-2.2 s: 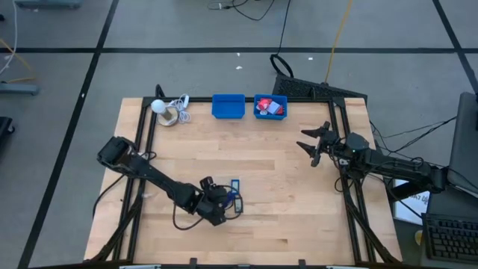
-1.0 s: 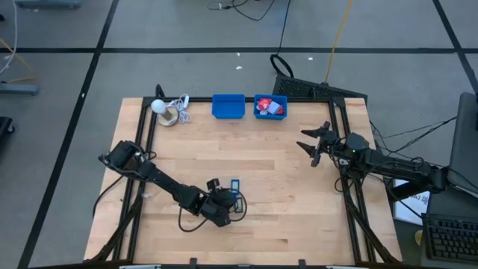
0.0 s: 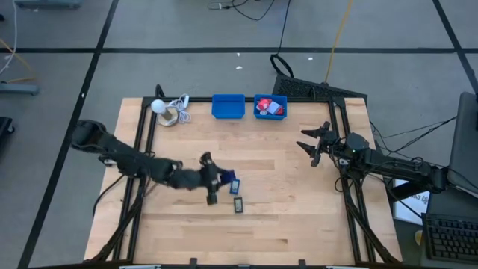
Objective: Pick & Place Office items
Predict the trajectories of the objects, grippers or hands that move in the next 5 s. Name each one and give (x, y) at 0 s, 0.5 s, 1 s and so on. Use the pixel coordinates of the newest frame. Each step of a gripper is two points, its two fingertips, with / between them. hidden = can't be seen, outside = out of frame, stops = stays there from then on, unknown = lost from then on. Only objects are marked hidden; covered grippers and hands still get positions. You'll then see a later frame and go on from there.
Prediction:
dark blue memory card: (228, 176) (221, 143) (219, 116) (220, 108) (222, 100) hidden hidden hidden hidden hidden hidden
robot's left gripper: (231, 172)/(233, 181) (224, 141)/(226, 148) (221, 114)/(225, 119) (231, 99)/(236, 102) (221, 97)/(228, 98) (221, 103)/(228, 103) (220, 102)/(227, 103) (220, 102)/(227, 103) (226, 97)/(232, 99) (230, 92)/(235, 95) (232, 94)/(237, 96)

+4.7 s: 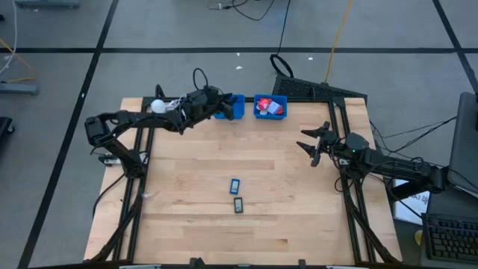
robot's left gripper: (232, 93)/(237, 96) (233, 95)/(238, 98) (248, 121)/(252, 131) (239, 159)/(240, 174) (239, 174)/(239, 188) (240, 180)/(240, 194) (235, 160)/(241, 172) (240, 158)/(249, 166) (244, 157)/(244, 171) (247, 163)/(247, 176) (243, 155)/(251, 163)

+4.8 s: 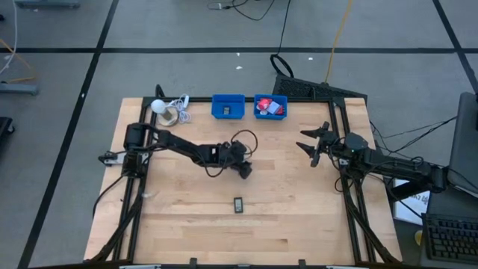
blue memory card with light label: hidden hidden (240, 168) (240, 168) (242, 166) (245, 163) (250, 150) (250, 135) (237, 112) (221, 98) (219, 99)
robot's left gripper: (241, 154)/(249, 163) (243, 151)/(247, 163) (239, 157)/(239, 170) (239, 159)/(239, 172) (241, 164)/(242, 170) (246, 161)/(246, 167) (249, 148)/(250, 155) (248, 134)/(249, 139) (238, 108)/(241, 113) (218, 97)/(223, 99) (224, 104)/(228, 105)

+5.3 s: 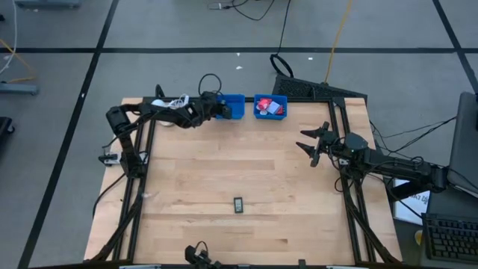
black memory card: (238, 205) (238, 205) (238, 205) (238, 205) (238, 205) (240, 203) hidden (242, 187) (243, 185) hidden hidden
robot's left gripper: (221, 104)/(226, 105) (219, 102)/(227, 104) (236, 109)/(241, 115) (249, 170)/(246, 181) (239, 193)/(238, 208) (239, 201)/(237, 217) (235, 177)/(245, 187) (247, 177)/(252, 191) (249, 176)/(247, 192) (246, 173)/(247, 188) (242, 167)/(251, 176)

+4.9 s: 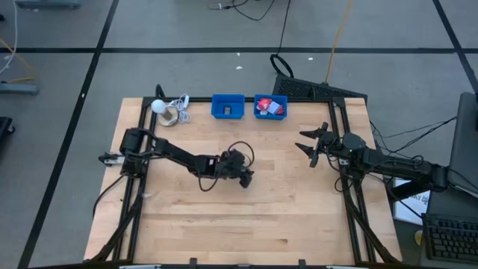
black memory card: hidden (245, 170) hidden hidden hidden hidden hidden hidden hidden hidden (229, 110)
robot's left gripper: (240, 165)/(249, 175) (250, 166)/(255, 179) (225, 168)/(234, 179) (224, 169)/(234, 178) (220, 166)/(225, 179) (211, 177)/(223, 185) (214, 175)/(226, 182) (213, 176)/(225, 184) (214, 175)/(223, 183) (221, 173)/(225, 179) (230, 137)/(234, 144)

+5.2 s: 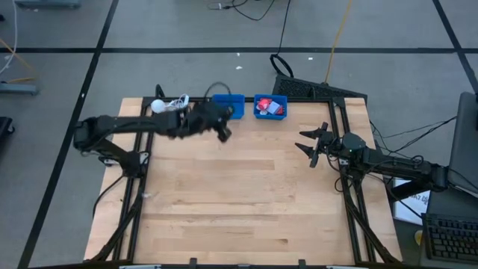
robot's left gripper: (224, 113)/(229, 118) (227, 109)/(232, 112) (229, 109)/(234, 112) (230, 106)/(239, 112) (207, 99)/(215, 110) (192, 117)/(197, 129) (185, 127)/(187, 140) (184, 132)/(185, 146) stops

